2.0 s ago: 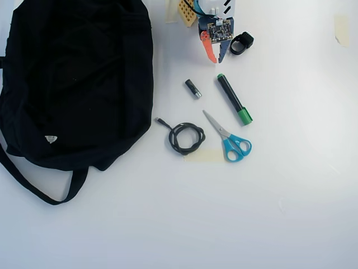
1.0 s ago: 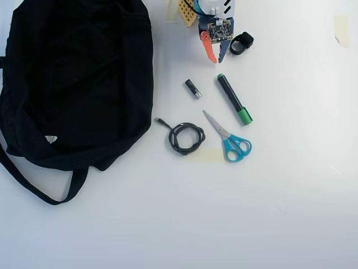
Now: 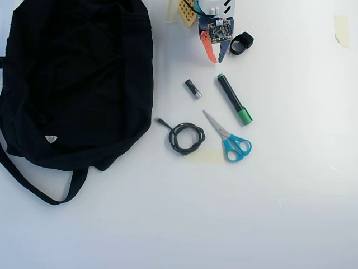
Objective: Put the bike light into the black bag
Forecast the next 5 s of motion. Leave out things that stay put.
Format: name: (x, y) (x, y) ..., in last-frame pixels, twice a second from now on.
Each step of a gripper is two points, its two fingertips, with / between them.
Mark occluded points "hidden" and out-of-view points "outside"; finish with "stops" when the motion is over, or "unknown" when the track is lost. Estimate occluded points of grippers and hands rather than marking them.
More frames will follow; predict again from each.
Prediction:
orange and blue gripper: (215, 62)/(220, 63) (216, 62)/(220, 63) (220, 64)/(224, 65) (237, 75)/(243, 75) (253, 97)/(260, 97) (254, 150)/(261, 151) (237, 170)/(245, 171) (253, 139)/(260, 139) (270, 84)/(275, 84) (266, 44)/(271, 42) (260, 29)/(265, 27)

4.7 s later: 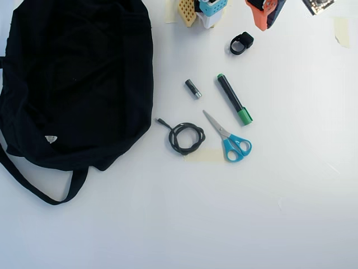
orange and blue gripper: (263, 30)/(267, 28) (258, 28)/(263, 26) (254, 26)/(258, 25) (246, 32)/(254, 28) (235, 39)/(254, 31) (230, 42)/(255, 32) (229, 42)/(254, 32) (231, 44)/(256, 34) (233, 44)/(258, 33) (228, 46)/(253, 37) (222, 48)/(246, 41)

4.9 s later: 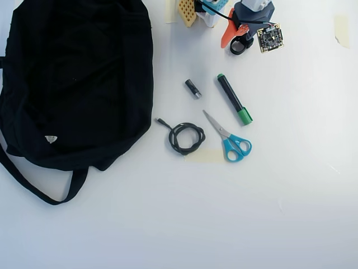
black bike light with ring strap: (242, 43) (242, 43) (242, 43) (242, 44) (244, 44) (256, 47) (280, 48) (276, 53) (224, 64) (141, 65) (74, 44)
orange and blue gripper: (222, 48)/(247, 40) (220, 50)/(244, 43) (218, 53)/(242, 45) (222, 53)/(241, 47) (230, 53)/(241, 48) (246, 54)/(252, 51) (267, 56)/(275, 51) (262, 61)/(270, 53) (208, 68)/(217, 61) (125, 60)/(134, 59) (65, 34)/(69, 38)

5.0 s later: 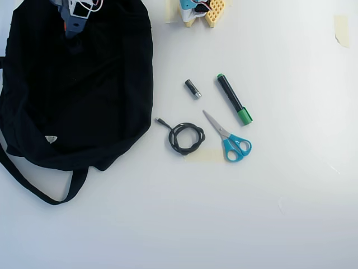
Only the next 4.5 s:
black bike light with ring strap: (74, 44) (78, 54) (83, 63) stops
orange and blue gripper: (65, 34)/(69, 38) (110, 44)/(149, 60) (156, 54)/(228, 82) (172, 54)/(222, 73) (189, 55)/(217, 64) (206, 55)/(211, 55) (202, 62)/(207, 63) stops

